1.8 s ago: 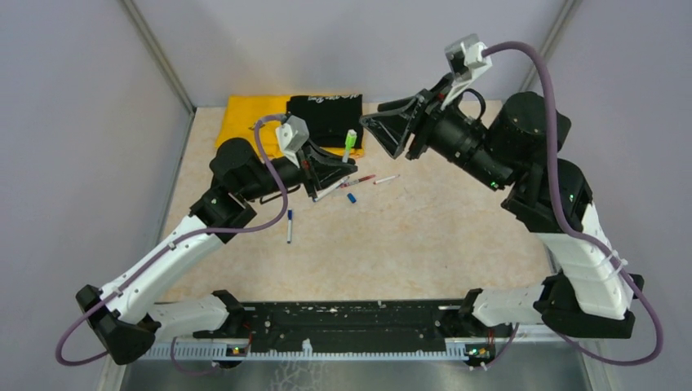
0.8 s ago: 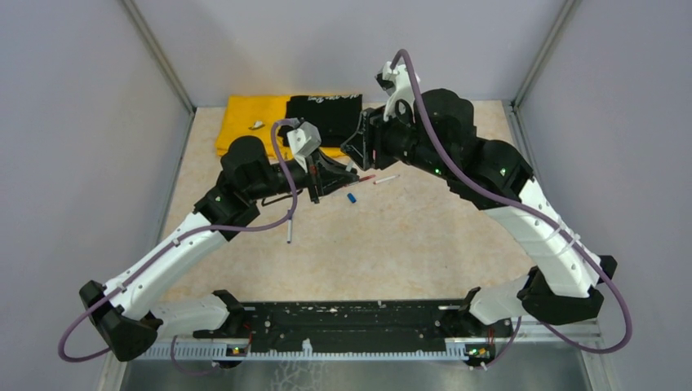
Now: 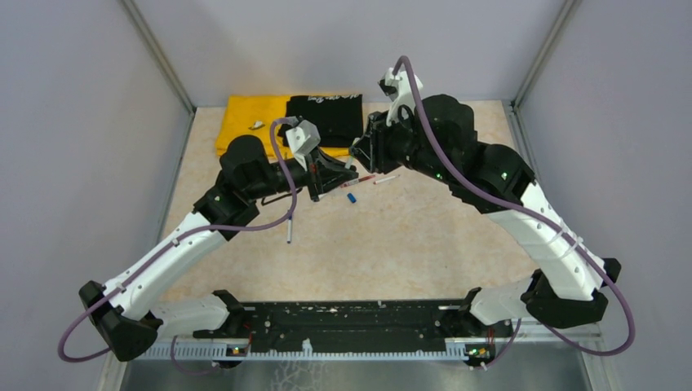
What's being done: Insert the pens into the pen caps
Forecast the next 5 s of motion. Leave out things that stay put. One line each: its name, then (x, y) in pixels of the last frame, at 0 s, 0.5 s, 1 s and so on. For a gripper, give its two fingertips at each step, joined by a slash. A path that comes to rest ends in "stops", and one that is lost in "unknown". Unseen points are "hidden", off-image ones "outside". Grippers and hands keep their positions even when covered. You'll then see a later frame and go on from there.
green pen cap: (355, 145) (355, 145) (354, 146) (354, 148) (356, 148) (359, 139) (361, 130) (355, 139) (355, 145) stops
robot's right gripper: (351, 148)/(359, 145) (350, 151)/(358, 147) (350, 142)/(357, 139) (356, 139)/(357, 138) (360, 137)/(362, 136) (405, 112)/(407, 111) (356, 125)/(357, 125) (351, 135)/(353, 134) (358, 138)/(359, 137) stops

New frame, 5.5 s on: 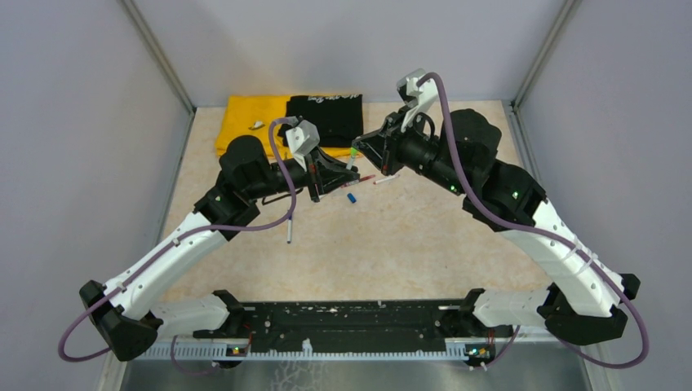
white pen with green tip: (347, 171) (347, 171) (346, 174) (345, 178) (343, 185) (341, 192) (340, 198) (342, 198) (346, 182) (337, 173) (322, 186)
green pen cap: (355, 148) (357, 148) (356, 152) (355, 157) (353, 164) (352, 172) (351, 179) (352, 178) (352, 159) (342, 149) (327, 165)
robot's left gripper: (359, 173)/(359, 173) (359, 173)/(359, 173) (359, 173)/(359, 173) (358, 178)/(358, 178) (355, 186)/(355, 186) (354, 192)/(354, 192) (353, 200)/(353, 200) (342, 222)/(342, 222) (359, 173)/(359, 173) (354, 163)/(354, 163) (314, 217)/(314, 217)
robot's right gripper: (356, 139)/(358, 139) (359, 139)/(360, 139) (355, 143)/(357, 142) (354, 149)/(355, 148) (352, 161)/(353, 161) (350, 170)/(351, 169) (349, 178)/(350, 178) (345, 200)/(346, 200) (347, 152)/(355, 147) (374, 160)/(388, 153) (376, 197)/(390, 192)

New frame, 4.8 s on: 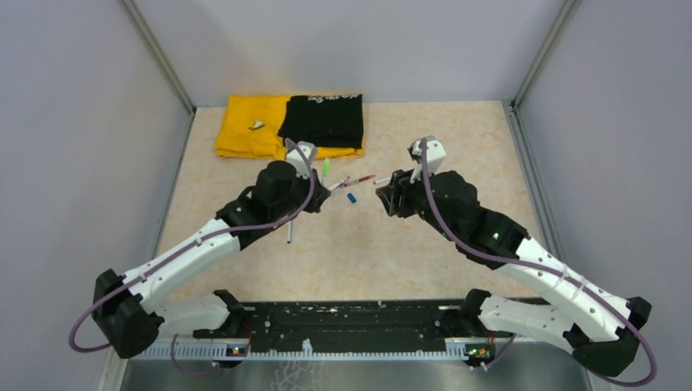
white pen with green tip: (322, 186) hidden (302, 227) stops
green pen cap: (327, 165) hidden hidden hidden (301, 213) stops
white marker with blue band: (331, 189) (331, 189) (331, 189) (331, 189) (331, 189) (331, 189) (331, 189) (330, 188) (328, 186) (332, 178) (339, 168)
robot's left gripper: (328, 191)/(328, 191) (303, 238)/(303, 238) (299, 231)/(302, 231) (294, 232)/(302, 231) (292, 180)/(306, 179) (310, 173)/(325, 176) (322, 178)/(333, 183) (321, 185)/(331, 190) (319, 187)/(327, 192) (321, 188)/(322, 188) (327, 167)/(328, 168)
robot's right gripper: (378, 189)/(392, 184) (375, 205)/(388, 201) (375, 209)/(389, 204) (374, 210)/(388, 206) (370, 209)/(383, 204) (373, 210)/(386, 207) (373, 220)/(386, 217) (374, 220)/(386, 217) (374, 220)/(386, 217) (376, 222)/(388, 219) (370, 201)/(381, 203)

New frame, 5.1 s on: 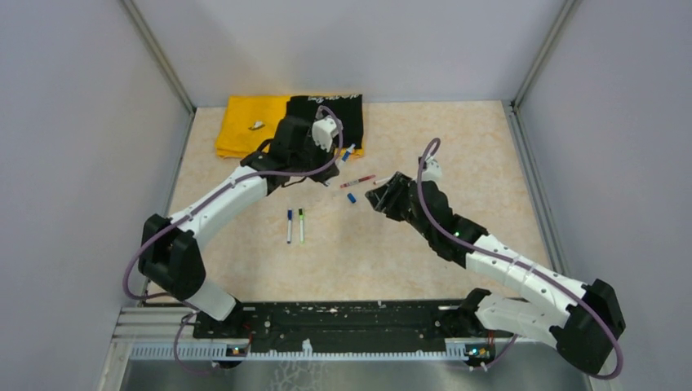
white marker with blue band: (341, 165) (349, 177) (357, 188) (358, 193) (356, 191) (347, 189) (305, 171) (281, 164) stops
robot's left gripper: (337, 171)/(338, 172) (356, 191)/(358, 193) (360, 196)/(361, 197) (359, 193)/(365, 197) (363, 195)/(365, 198) (350, 195)/(353, 197) (305, 179)/(309, 180) (282, 170)/(286, 171) stops
robot's right gripper: (368, 192)/(380, 196) (366, 175)/(375, 183) (368, 170)/(372, 175) (367, 175)/(369, 177) (365, 173)/(367, 174) (366, 177)/(376, 181) (352, 182)/(363, 180) (344, 192)/(354, 189) (346, 201)/(355, 198) stops

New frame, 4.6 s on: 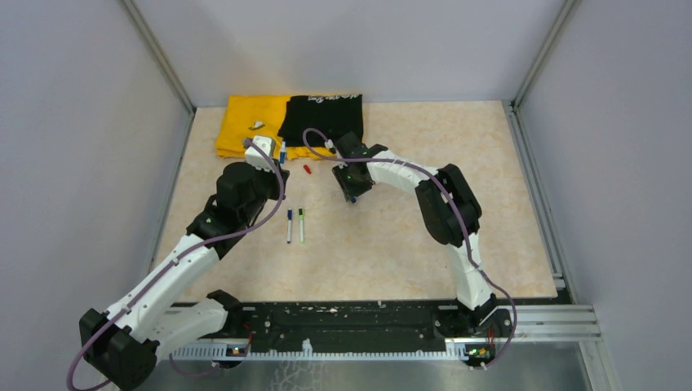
white marker with blue band: (282, 164) (282, 165) (285, 166) (304, 167) (340, 174) (359, 182) stops
blue pen cap: (351, 198) (352, 198) (356, 199) hidden (377, 157) (383, 150) (383, 148) (382, 151) (380, 154) (376, 157) (372, 160)
robot's left gripper: (283, 170)/(288, 171) (284, 171)/(288, 171) (286, 172)/(290, 173) (305, 176)/(308, 177) (350, 179)/(353, 181) (368, 189)/(370, 192) stops
robot's right gripper: (347, 199)/(355, 195) (348, 199)/(354, 195) (352, 198)/(354, 197) (358, 169)/(361, 168) (373, 153)/(375, 153) (390, 140)/(391, 141) (388, 139)/(389, 139) (386, 142)/(388, 142) (383, 146)/(384, 146) (380, 149)/(381, 149) (374, 153)/(375, 152)

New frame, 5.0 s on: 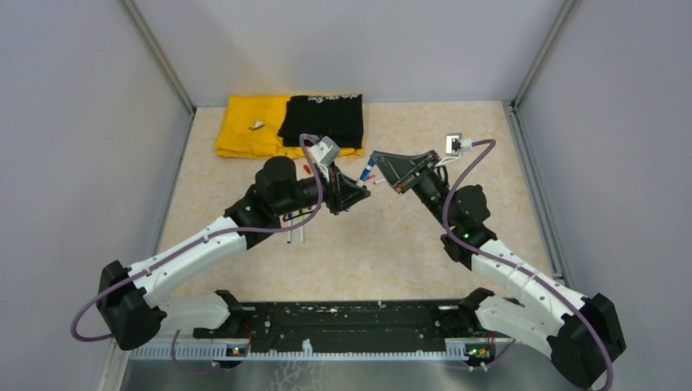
white marker with blue band: (360, 183) (359, 183) (357, 181) (354, 178) (354, 179) (356, 181) (358, 183) (360, 190) (362, 199) (364, 208) (364, 212)
blue pen cap: (372, 160) (371, 159) (369, 156) (366, 150) (367, 152) (368, 155) (369, 158) (365, 165) (370, 175) (377, 185) (381, 190)
robot's left gripper: (367, 188)/(370, 191) (366, 189)/(368, 191) (363, 183)/(366, 185) (362, 183)/(365, 185) (364, 186)/(367, 189) (365, 187)/(368, 190) (366, 188)/(368, 191) (368, 190)/(370, 193) (376, 204)/(378, 206) (373, 210)/(375, 212) (370, 212)/(372, 214)
robot's right gripper: (373, 153)/(375, 153) (370, 156)/(372, 155) (364, 163)/(369, 161) (376, 142)/(387, 139) (365, 141)/(377, 140) (363, 146)/(369, 145) (365, 148)/(367, 147) (363, 154)/(366, 154) (368, 172)/(371, 172) (374, 179)/(376, 179) (379, 186)/(381, 187)

